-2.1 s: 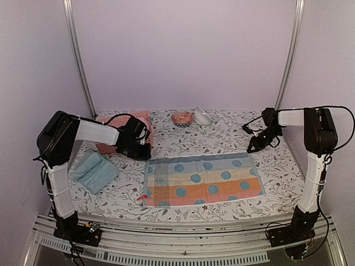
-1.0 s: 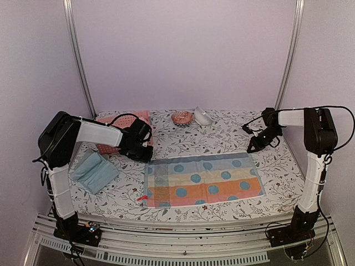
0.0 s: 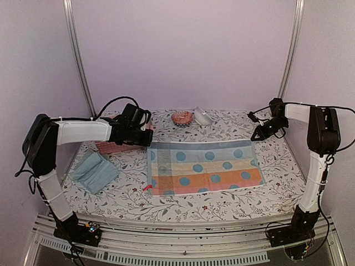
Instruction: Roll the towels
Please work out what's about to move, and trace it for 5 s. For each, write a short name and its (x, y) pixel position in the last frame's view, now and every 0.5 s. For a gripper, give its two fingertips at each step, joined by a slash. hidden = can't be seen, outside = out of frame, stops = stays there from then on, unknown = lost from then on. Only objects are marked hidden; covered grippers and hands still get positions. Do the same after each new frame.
polka-dot towel: (204, 166) (204, 164) (204, 167) (204, 171) (204, 176) (205, 178) (205, 178) (205, 179) stops
robot's left gripper: (150, 139)/(150, 139) (148, 139)/(148, 139) (147, 148)/(147, 148) (149, 152)/(149, 152) (150, 167)/(150, 167) (149, 176)/(149, 176) (149, 181)/(149, 181) (149, 180)/(149, 180) (152, 183)/(152, 183) (153, 188)/(157, 191) (154, 173)/(156, 173)
robot's right gripper: (252, 139)/(252, 139) (254, 137)/(255, 137) (257, 148)/(258, 148) (263, 153)/(263, 153) (263, 163)/(264, 162) (263, 175)/(264, 174) (263, 177)/(263, 177) (263, 178)/(264, 177) (264, 171)/(265, 170) (265, 173)/(268, 168) (256, 153)/(257, 152)

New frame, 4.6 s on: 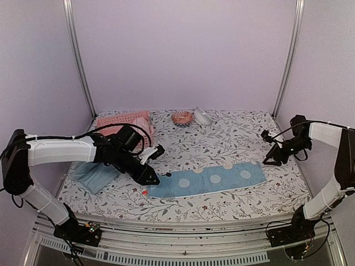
polka-dot towel: (206, 181) (206, 181) (207, 176) (208, 172) (208, 172) (208, 172) (209, 173) (212, 174) stops
robot's left gripper: (154, 180)/(158, 183) (154, 173)/(156, 173) (153, 173)/(154, 174) (154, 162)/(157, 163) (159, 182)/(160, 183) (158, 189)/(159, 190) (160, 191)/(160, 191) (166, 192)/(168, 193) (167, 180)/(170, 181) stops
robot's right gripper: (264, 163)/(267, 157) (255, 157)/(256, 157) (254, 160)/(255, 160) (254, 145)/(256, 144) (257, 126)/(262, 120) (257, 163)/(259, 163) (262, 168)/(263, 168) (267, 159)/(270, 158) (263, 160)/(267, 159) (260, 162)/(263, 161) (261, 162)/(265, 160)

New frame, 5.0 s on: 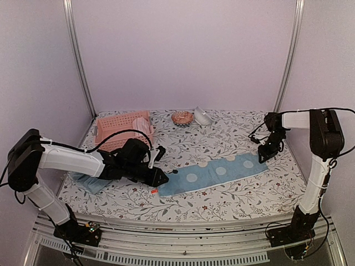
polka-dot towel: (212, 174) (221, 171) (229, 168) (236, 165) (232, 166) (226, 168) (222, 168) (220, 169) (219, 169) stops
robot's left gripper: (165, 180)/(168, 181) (164, 179)/(167, 180) (163, 179)/(167, 180) (162, 181)/(165, 182) (164, 181)/(167, 183) (166, 183)/(170, 184) (176, 181)/(179, 182) (185, 183)/(189, 183) (189, 182)/(192, 182) (189, 182)/(192, 182) (188, 165)/(193, 166)
robot's right gripper: (261, 162)/(265, 160) (265, 160)/(266, 160) (275, 154)/(276, 153) (284, 143)/(284, 143) (260, 152)/(260, 152) (237, 155)/(237, 155) (218, 162)/(219, 162) (209, 163)/(209, 163) (203, 168)/(203, 168) (200, 166)/(203, 167) (219, 138)/(221, 135)

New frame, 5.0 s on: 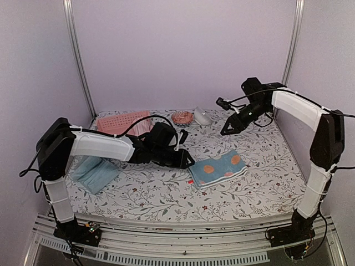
polka-dot towel: (217, 170) (217, 170) (217, 170) (218, 170) (219, 169) (219, 169) (221, 168) (210, 173) stops
robot's left gripper: (188, 163)/(194, 163) (181, 170)/(189, 169) (188, 170)/(191, 169) (193, 164)/(193, 164) (194, 161)/(196, 161) (208, 159)/(211, 159) (207, 170)/(210, 170) (199, 159)/(202, 159) (202, 157)/(205, 158) (200, 166)/(203, 167) (197, 157)/(200, 158)
robot's right gripper: (221, 135)/(224, 132) (240, 154)/(247, 149) (239, 158)/(246, 154) (239, 162)/(244, 159) (242, 163)/(246, 161) (244, 158)/(250, 156) (243, 168)/(245, 167) (232, 185)/(234, 182) (231, 168)/(233, 166) (236, 182)/(238, 180) (225, 188)/(225, 184)

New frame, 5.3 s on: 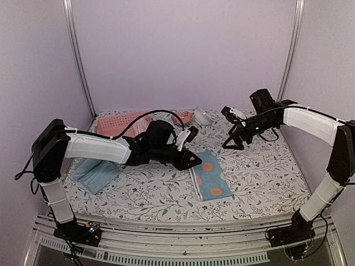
robot's left gripper: (198, 161)/(201, 163) (212, 187)/(212, 188) (206, 193)/(206, 194) (204, 168)/(207, 173) (183, 162)/(190, 171) (179, 182)/(184, 191) (185, 183)/(189, 192) (190, 184)/(194, 193) (197, 185)/(201, 195) (202, 187)/(204, 196) (201, 186)/(203, 193)
robot's right gripper: (223, 147)/(229, 135) (210, 153)/(211, 152) (214, 158)/(215, 157) (220, 142)/(224, 139) (228, 143)/(231, 133) (220, 192)/(220, 182) (219, 194)/(218, 185) (219, 196)/(218, 190) (217, 192)/(216, 192) stops

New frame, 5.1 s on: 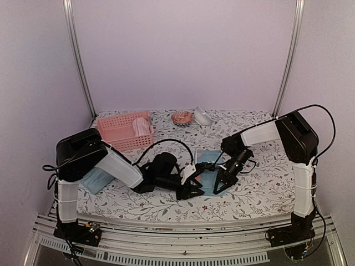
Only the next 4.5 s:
robot's left gripper: (201, 187)/(203, 193) (201, 188)/(201, 189) (201, 189)/(201, 189) (200, 186)/(200, 186) (200, 186)/(200, 186) (200, 186)/(200, 186) (182, 173)/(187, 177) (197, 185)/(200, 195) (205, 188)/(206, 197) (206, 193)/(206, 194)
robot's right gripper: (215, 193)/(215, 193) (215, 190)/(215, 190) (216, 191)/(216, 191) (224, 180)/(224, 176) (217, 189)/(217, 182) (215, 194)/(214, 188) (214, 193)/(213, 192) (213, 189)/(213, 189) stops

